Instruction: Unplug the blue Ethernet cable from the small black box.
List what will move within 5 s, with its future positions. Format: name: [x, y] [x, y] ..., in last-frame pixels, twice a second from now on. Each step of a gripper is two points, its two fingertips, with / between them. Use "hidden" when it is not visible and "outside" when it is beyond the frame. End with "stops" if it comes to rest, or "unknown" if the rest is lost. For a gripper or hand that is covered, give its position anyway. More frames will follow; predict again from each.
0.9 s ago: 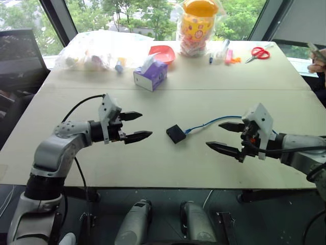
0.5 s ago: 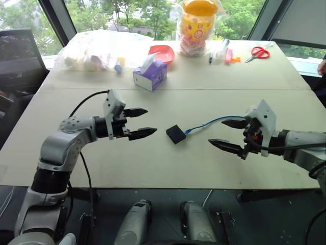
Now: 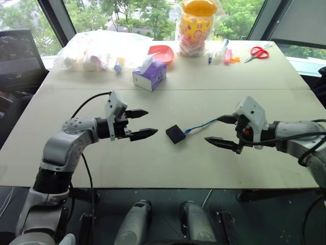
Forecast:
small black box: [176, 134] [176, 134] [172, 126] [168, 117] [167, 100] [161, 105] [159, 107] [160, 109] [160, 111] [161, 112] [162, 113]
blue Ethernet cable: [239, 119] [239, 119] [241, 123] [243, 127] [241, 121] [236, 126] stops
left gripper: [149, 113]/[158, 130] [147, 116]/[157, 134] [145, 114]/[155, 131] [142, 111]/[154, 128] [146, 103]/[158, 119] [156, 100]/[166, 113] [162, 105]/[165, 110] [162, 107]/[165, 113] [163, 109]/[165, 115] [163, 110]/[165, 117] [164, 111]/[166, 118]
right gripper: [216, 119]/[204, 138] [198, 117]/[194, 136] [189, 118]/[187, 129] [181, 118]/[181, 121] [182, 101]/[181, 104] [177, 105]/[176, 108] [175, 106]/[174, 110] [174, 109]/[172, 114] [172, 111]/[170, 119] [172, 113]/[169, 121] [172, 114]/[169, 122]

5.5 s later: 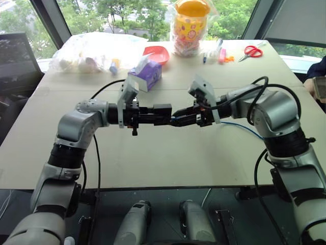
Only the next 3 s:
small black box: [162, 114] [161, 118] [160, 121] [155, 125] [157, 124] [161, 121] [162, 119]
blue Ethernet cable: [234, 126] [233, 127] [232, 128] [243, 124] [248, 121] [251, 117] [252, 115]
left gripper: [165, 113]/[167, 119] [164, 117]/[165, 123] [163, 120]/[164, 126] [158, 125]/[159, 131] [158, 122]/[161, 128] [160, 118]/[166, 124] [157, 114]/[167, 127]
right gripper: [172, 115]/[169, 122] [171, 121]/[169, 125] [170, 124]/[168, 128] [184, 122]/[182, 125] [200, 118]/[193, 123] [215, 114]/[201, 122] [221, 114]/[204, 122]

